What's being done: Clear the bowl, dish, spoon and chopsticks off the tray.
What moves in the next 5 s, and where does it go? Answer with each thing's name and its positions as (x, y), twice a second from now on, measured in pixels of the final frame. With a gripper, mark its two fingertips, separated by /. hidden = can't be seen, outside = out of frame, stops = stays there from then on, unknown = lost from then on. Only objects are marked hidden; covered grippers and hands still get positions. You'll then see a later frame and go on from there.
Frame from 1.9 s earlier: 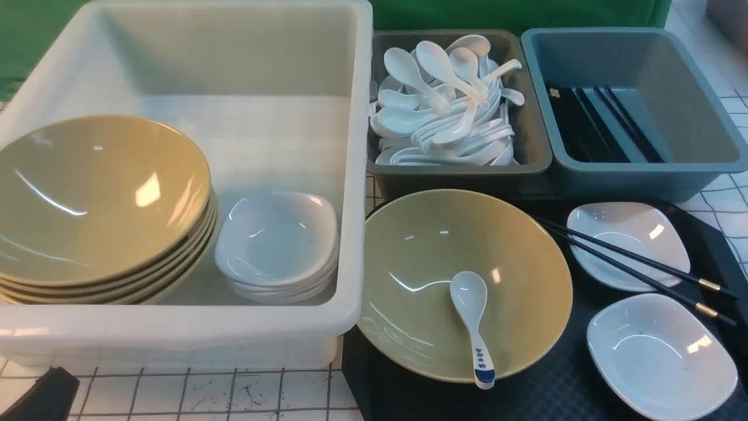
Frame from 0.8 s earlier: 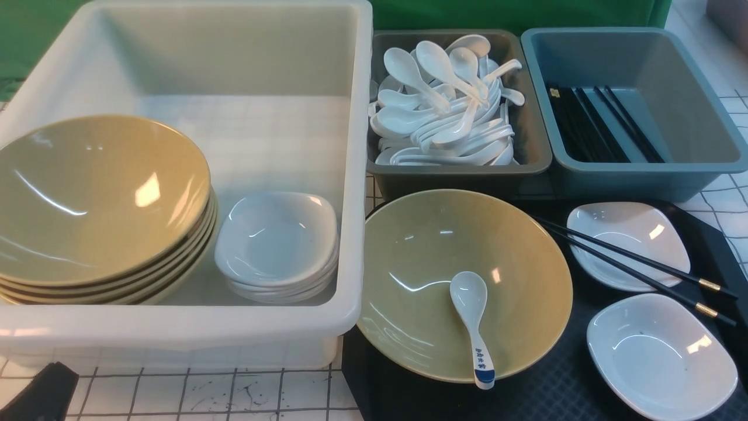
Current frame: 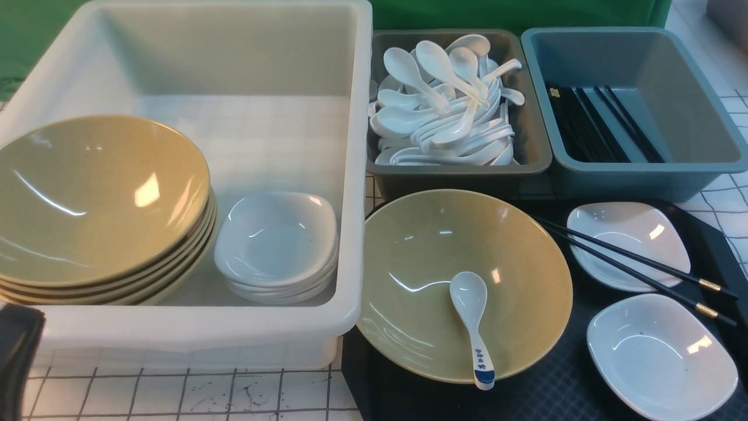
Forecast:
robot's left gripper: (30, 318)/(30, 318) (125, 316)/(125, 316) (268, 397)/(268, 397) (321, 345)/(321, 345) (391, 357)/(391, 357) (439, 338)/(439, 338) (484, 324)/(485, 324) (485, 324)/(486, 324) (492, 285)/(493, 285) (468, 305)/(516, 312) (449, 329)/(498, 336)
robot's right gripper: outside outside outside (722, 368)/(732, 356) outside outside outside outside outside outside outside

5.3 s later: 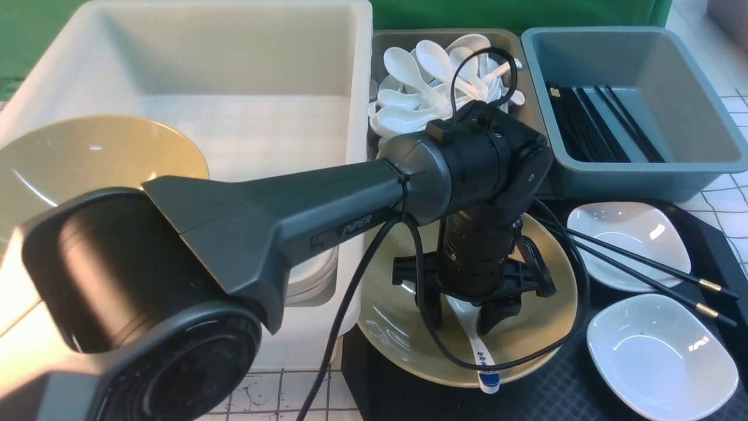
white spoon with blue pattern: (475, 331) (499, 305) (511, 257) (477, 149) (451, 81) (448, 91) (448, 91) (441, 92) (433, 91) hidden hidden
robot's left gripper: (447, 321)/(487, 328) (479, 313)/(505, 316) (505, 237)/(534, 240) (468, 103)/(493, 100) (441, 35)/(462, 28) (441, 37)/(462, 34) (442, 32)/(462, 29) (438, 36)/(473, 32) (420, 19)/(465, 13) (538, 148)/(538, 148) (525, 358)/(525, 358)

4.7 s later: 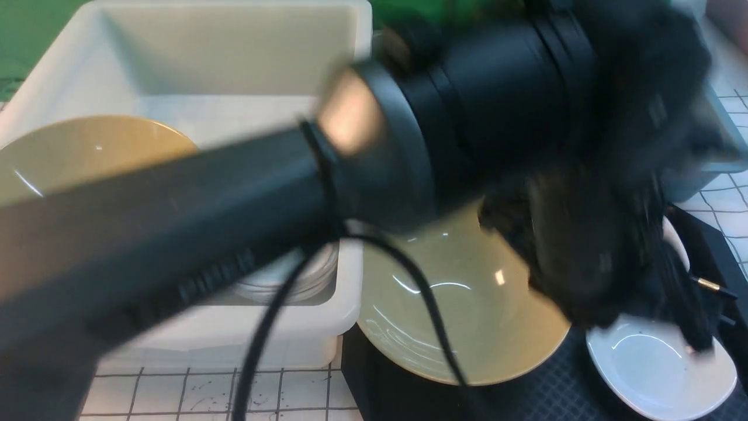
large tan bowl: (466, 289) (466, 289) (465, 285) (458, 265) (453, 312) (464, 313) (414, 246) (347, 165) (158, 96) (41, 140) (56, 152)
robot's left gripper: (591, 305)/(591, 305) (513, 354)/(514, 355) (484, 331)/(531, 373) (493, 336)/(510, 361) (503, 390)/(522, 416) (572, 392)/(573, 395) (607, 354)/(608, 357) (638, 185)/(640, 188) (293, 79)/(295, 81) (131, 152)/(132, 154) (151, 172)/(153, 174)

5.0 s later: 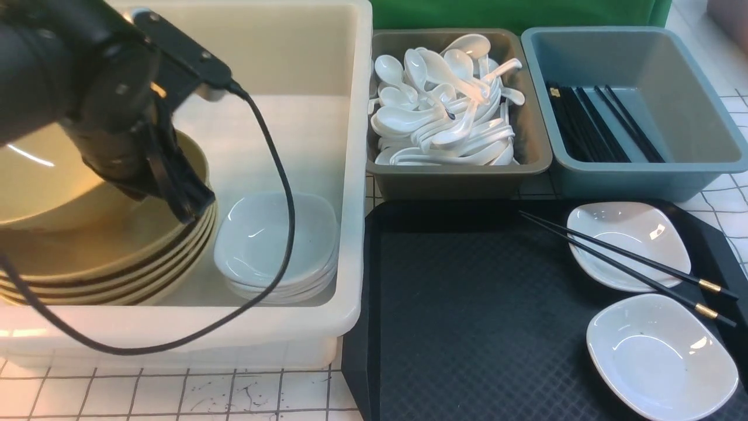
large tan bowl: (56, 152) (86, 181) (91, 191) stops
black chopstick with gold band: (631, 255) (631, 255) (631, 255) (631, 255) (631, 255) (631, 255) (632, 255) (636, 254) (640, 253) (643, 241) (638, 80)
black chopstick with gold band: (631, 271) (631, 271) (631, 271) (631, 271) (631, 271) (631, 271) (632, 270) (637, 265) (642, 260) (645, 246) (637, 85)
robot's left gripper: (151, 172)/(153, 174) (159, 193)/(179, 209) (123, 145)/(203, 185) (144, 208)/(144, 208) (188, 399)/(189, 399) (187, 369)/(187, 369) (190, 380)/(190, 380) (193, 393)/(193, 393) (192, 389)/(192, 389) (188, 373)/(188, 373) (139, 248)/(139, 248)
robot's right gripper: outside outside outside (658, 304)/(673, 279) (648, 284)/(661, 268) (629, 265)/(652, 228) (614, 265)/(637, 229) (625, 273)/(647, 238) (634, 274)/(642, 255) (658, 264)/(660, 256) (623, 95)/(630, 92)

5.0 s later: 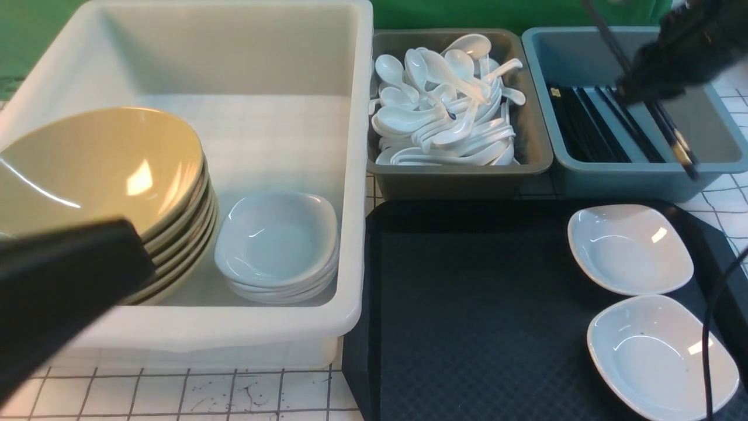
black chopstick with gold band: (638, 80) (608, 61) (608, 84) (608, 108) (608, 126) stops
black chopstick with gold band: (637, 85) (607, 66) (620, 87) (633, 108) (644, 125) stops
small white dish: (662, 357) (662, 357) (662, 357) (662, 357) (663, 357) (668, 358) (673, 359) (675, 345) (580, 266) (296, 102) (285, 171)
robot's left gripper: (139, 248)/(139, 248) (112, 202)/(112, 202) (129, 230)/(129, 230) (158, 291)/(158, 291) (161, 307)/(161, 308) (162, 311)/(162, 311) (163, 313)/(163, 313) (165, 320)/(165, 320) (143, 305)/(143, 306) outside outside
robot's right gripper: (623, 95)/(630, 92) (598, 77)/(605, 77) (598, 97)/(643, 95) (655, 66)/(660, 66) (621, 379)/(653, 357) (594, 391)/(638, 353) (601, 394)/(631, 364) (638, 402)/(646, 392) (589, 301)/(593, 296) (250, 170)/(251, 163) (253, 248)/(254, 243)

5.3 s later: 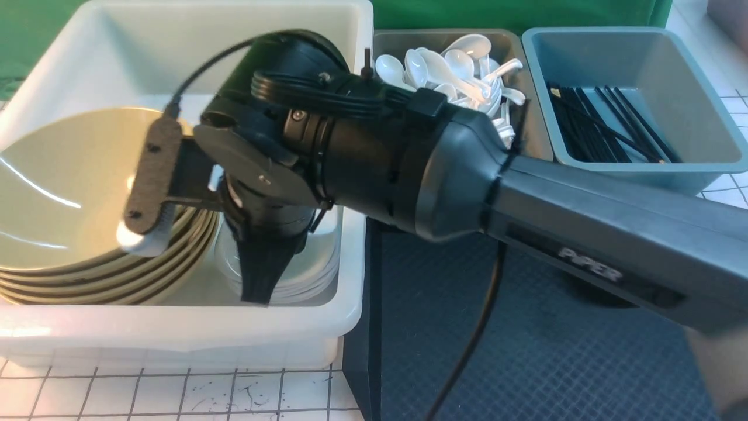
small white dish: (278, 213) (278, 225) (278, 233) stops
small white dish: hidden hidden (624, 243) hidden (624, 243) (624, 243) (625, 242) (627, 251) (548, 218) (377, 159) (278, 185)
robot's left gripper: outside outside outside outside (12, 335)/(12, 335) (18, 350)/(18, 350) (21, 356)/(21, 356) (20, 352)/(20, 352) (16, 351)/(16, 351) outside outside
robot's right gripper: (269, 236)/(271, 231) (272, 244)/(274, 239) (277, 253)/(287, 227) (227, 182)/(260, 138) (544, 183)/(559, 169) (578, 277)/(618, 252) (568, 285)/(600, 259) (600, 278)/(608, 270) (579, 282)/(584, 278) (292, 180)/(293, 173) (284, 223)/(284, 218)

